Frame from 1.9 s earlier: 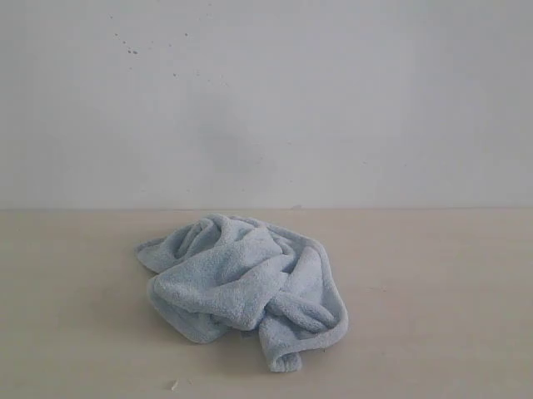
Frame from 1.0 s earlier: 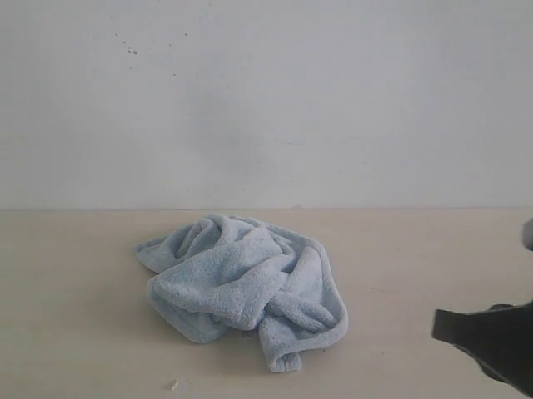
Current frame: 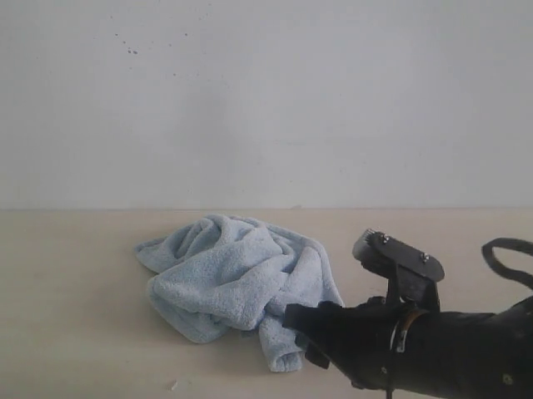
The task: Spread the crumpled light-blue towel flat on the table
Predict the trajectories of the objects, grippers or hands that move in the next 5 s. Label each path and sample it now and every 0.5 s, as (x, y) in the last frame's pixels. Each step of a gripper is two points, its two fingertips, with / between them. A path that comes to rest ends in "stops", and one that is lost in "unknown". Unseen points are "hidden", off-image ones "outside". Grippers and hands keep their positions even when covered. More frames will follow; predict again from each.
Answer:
light-blue towel: (247, 284) (247, 284) (247, 284) (247, 284) (247, 285) (314, 292) (382, 304) (386, 325) (381, 332) stops
robot's right gripper: (296, 333)/(339, 349) (290, 332)/(325, 361) (266, 334)/(300, 360) (265, 340)/(300, 365) (292, 356)/(293, 356) (397, 229)/(398, 229) outside outside outside outside outside

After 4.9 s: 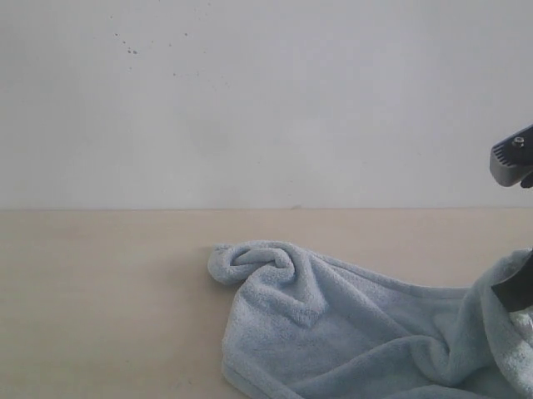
light-blue towel: (379, 332) (379, 332) (379, 332) (381, 329) (378, 327) (374, 329) (365, 329) (314, 322) (210, 346) (203, 364) (212, 372)
robot's left gripper: outside outside (164, 218)/(167, 218) (209, 216)/(238, 213) (217, 235)/(251, 234) (230, 245)/(248, 245) (225, 221)/(228, 222) (88, 182)/(92, 183) outside outside outside
robot's right gripper: outside (531, 267)/(531, 267) (521, 269)/(523, 268) (503, 246)/(504, 245) (481, 239)/(482, 239) (460, 253)/(462, 252) (467, 261)/(469, 260) (485, 276)/(487, 275) (430, 282)/(456, 264) (411, 307)/(436, 284) outside

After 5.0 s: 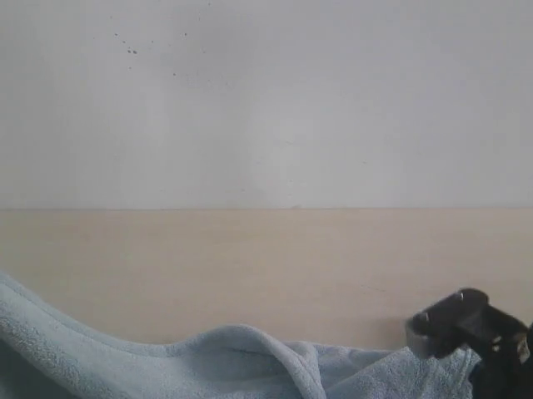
light-blue towel: (212, 372) (212, 372) (212, 372) (212, 372) (212, 374) (212, 364) (262, 345) (279, 337) (291, 332) (289, 334) (279, 331)
robot's left gripper: outside outside outside outside outside outside outside outside outside outside (7, 205)/(11, 207)
robot's right gripper: outside outside outside outside outside outside outside outside outside outside (453, 200)/(456, 197)

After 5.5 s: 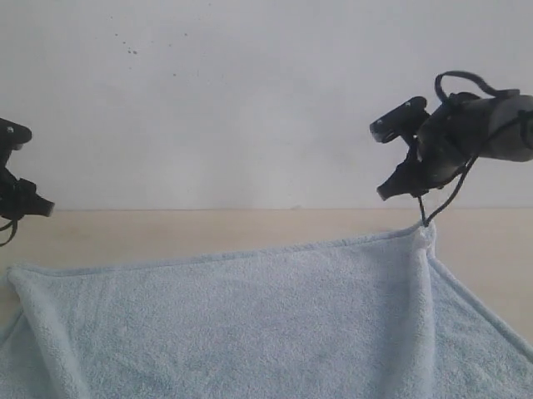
robot's left gripper: outside/(25, 199) outside outside outside outside/(16, 292) outside outside outside stops
robot's right gripper: (411, 186)/(435, 173) (468, 282)/(468, 282) (466, 310)/(466, 310) outside (512, 257)/(512, 257) outside outside outside outside outside outside

